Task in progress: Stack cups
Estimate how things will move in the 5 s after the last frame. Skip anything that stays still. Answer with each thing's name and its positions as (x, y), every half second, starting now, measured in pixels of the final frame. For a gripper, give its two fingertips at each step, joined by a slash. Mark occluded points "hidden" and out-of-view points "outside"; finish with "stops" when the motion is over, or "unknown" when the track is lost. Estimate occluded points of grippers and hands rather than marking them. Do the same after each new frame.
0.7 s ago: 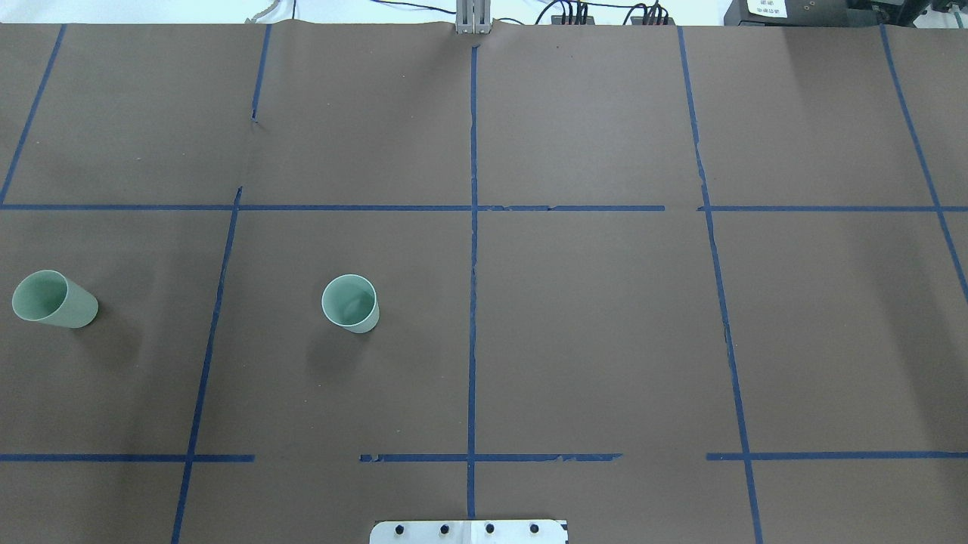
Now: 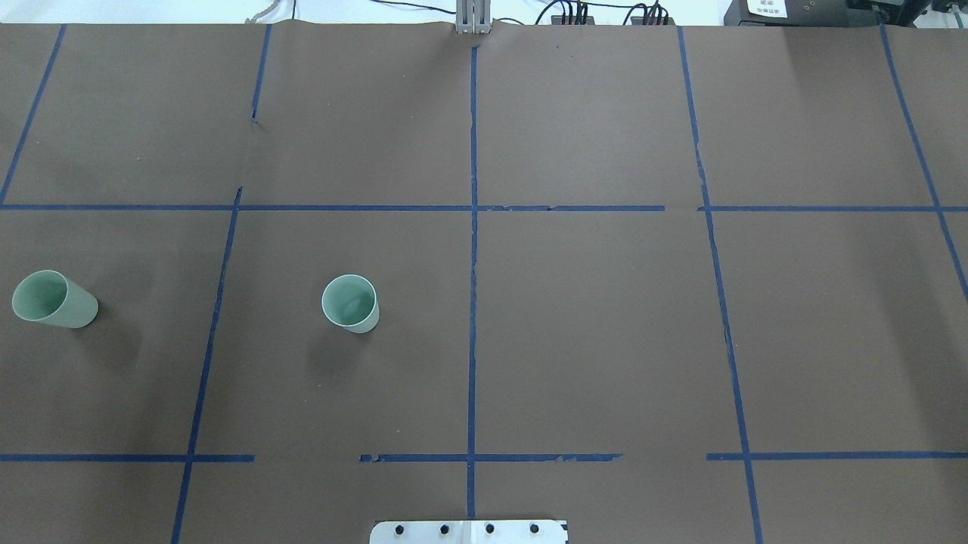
mint green cup: (56, 299) (56, 299) (56, 299) (56, 299) (56, 299) (66, 286) (91, 254) (173, 241) (303, 243) (327, 262) (338, 279)
black robot gripper: outside outside outside outside outside (42, 279)/(33, 286) (61, 249)/(54, 257) (143, 239)/(137, 246) (277, 244)/(269, 252) (302, 266)/(296, 274) (317, 272)/(294, 285)

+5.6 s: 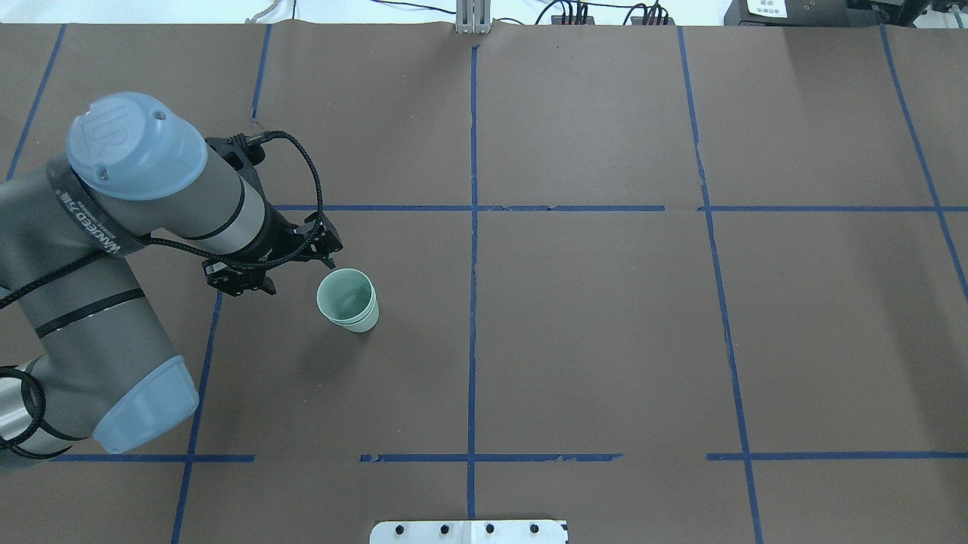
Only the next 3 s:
black robot gripper: (333, 266)/(274, 292) (211, 240)/(144, 247) (136, 224)/(65, 219) outside outside outside outside

